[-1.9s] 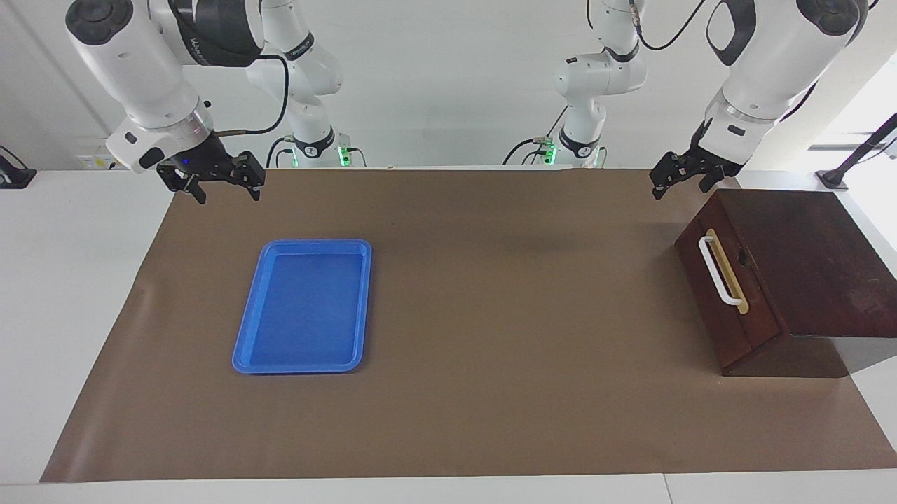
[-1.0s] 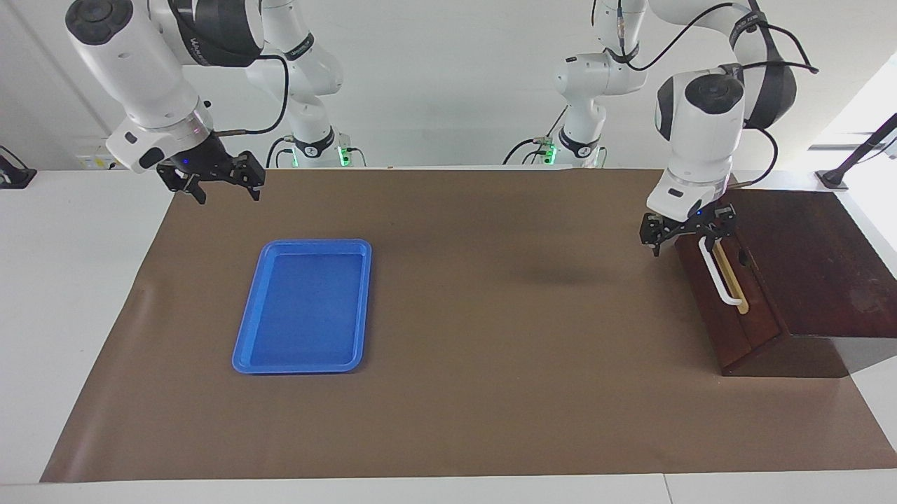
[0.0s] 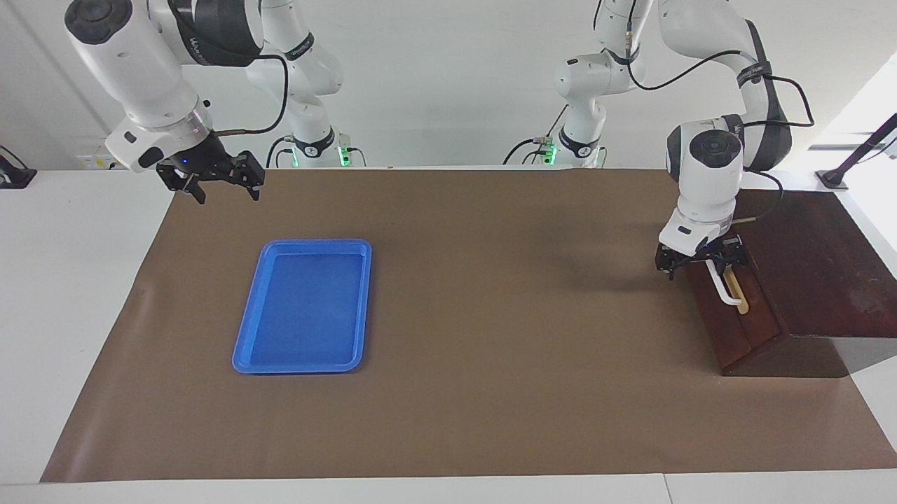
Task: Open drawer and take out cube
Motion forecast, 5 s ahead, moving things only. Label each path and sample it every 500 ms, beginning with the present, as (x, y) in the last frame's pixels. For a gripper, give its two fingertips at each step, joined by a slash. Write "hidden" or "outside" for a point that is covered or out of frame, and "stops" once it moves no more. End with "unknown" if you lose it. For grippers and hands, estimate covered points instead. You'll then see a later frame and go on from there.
yellow cube: hidden hidden hidden (724, 262) (683, 262) (681, 262) (681, 262) (681, 262) (681, 262) (684, 260) (618, 251)
wooden drawer with white handle: (779, 276) (778, 276) (773, 276) (747, 277) (706, 276) stops
robot's left gripper: (673, 277)/(718, 272) (672, 278)/(717, 273) (672, 278)/(717, 275) (636, 290)/(677, 280) (601, 289)/(641, 279) (603, 280)/(643, 265) (715, 259)/(733, 230) (709, 270)/(695, 237) (701, 276)/(683, 245) (699, 271)/(688, 252) (657, 257)/(644, 237)
robot's right gripper: (204, 199)/(254, 196) (205, 199)/(255, 196) (206, 199)/(256, 196) (206, 199)/(256, 196) (206, 199)/(256, 196) (206, 199)/(256, 196) (206, 199)/(256, 196) (224, 196)/(271, 198) (314, 189)/(350, 203) (377, 188)/(402, 211) (408, 200)/(426, 226)

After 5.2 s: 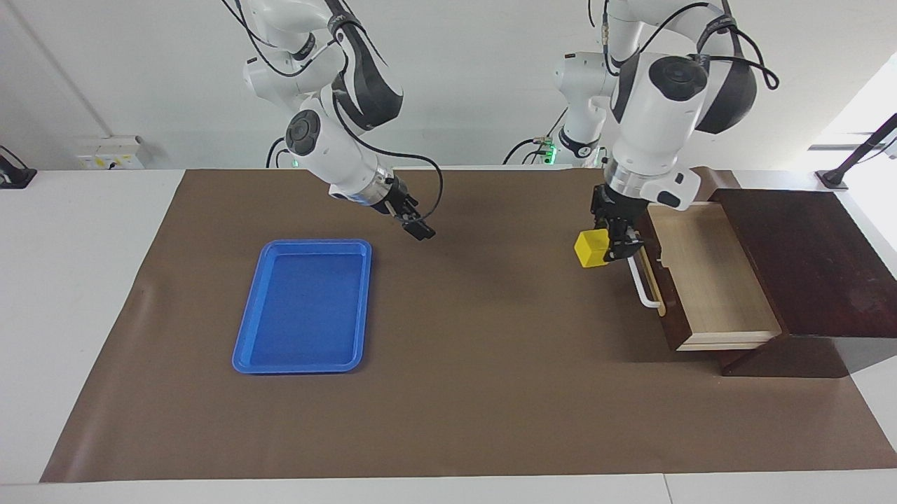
yellow cube: (593, 248) (522, 246) (497, 240) (486, 235) (485, 235) (485, 235) (485, 235) (485, 235) (444, 253) (358, 292) (329, 312)
wooden drawer with white handle: (704, 276) (704, 276) (704, 276) (704, 276) (704, 276) (704, 276) (704, 276) (704, 276) (704, 276) (716, 276) (749, 276)
robot's left gripper: (613, 259)/(602, 238) (535, 256)/(524, 238) (506, 249)/(497, 232) (499, 245)/(490, 228) (499, 246)/(490, 229) (499, 246)/(490, 229) (500, 246)/(490, 229) (507, 248)/(494, 227) (597, 278)/(576, 245) (664, 285)/(648, 250) (724, 280)/(708, 246)
robot's right gripper: (415, 206)/(431, 234) (433, 211)/(447, 240) (458, 228)/(471, 259) (471, 232)/(482, 265) (478, 227)/(491, 259) (477, 228)/(489, 260) (482, 235)/(490, 254) (483, 236)/(491, 255) (457, 251)/(463, 271) (351, 291)/(349, 314) (330, 314)/(328, 336)

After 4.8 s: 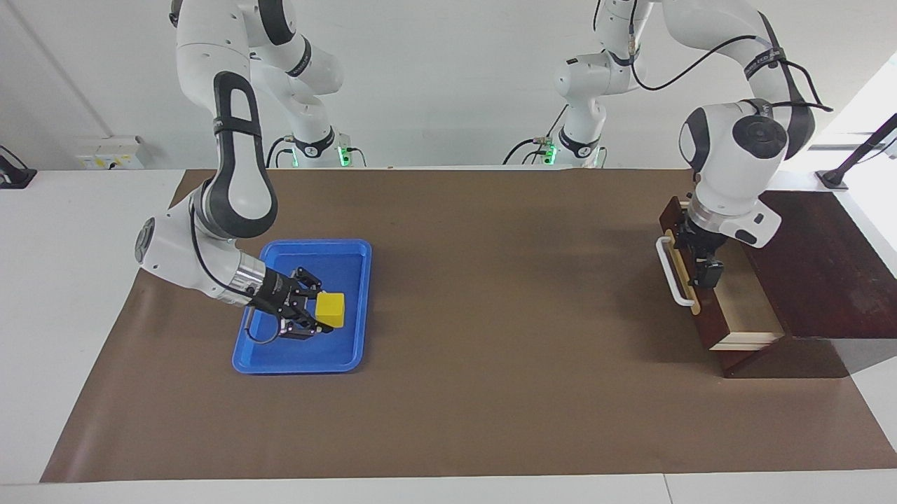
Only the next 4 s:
wooden drawer with white handle: (736, 276) (766, 276) (779, 276) stops
robot's left gripper: (693, 284)/(678, 249) (741, 278)/(725, 244) (722, 279)/(711, 244) (691, 229)/(713, 199) (661, 208)/(702, 195) (650, 197)/(693, 188) (658, 190)/(702, 183) stops
robot's right gripper: (334, 306)/(332, 329) (330, 317)/(328, 339) (332, 315)/(331, 336) (333, 315)/(332, 337) (332, 311)/(330, 340) (328, 296)/(329, 332) (294, 248)/(310, 276) (233, 210)/(278, 211) (212, 201)/(262, 195)

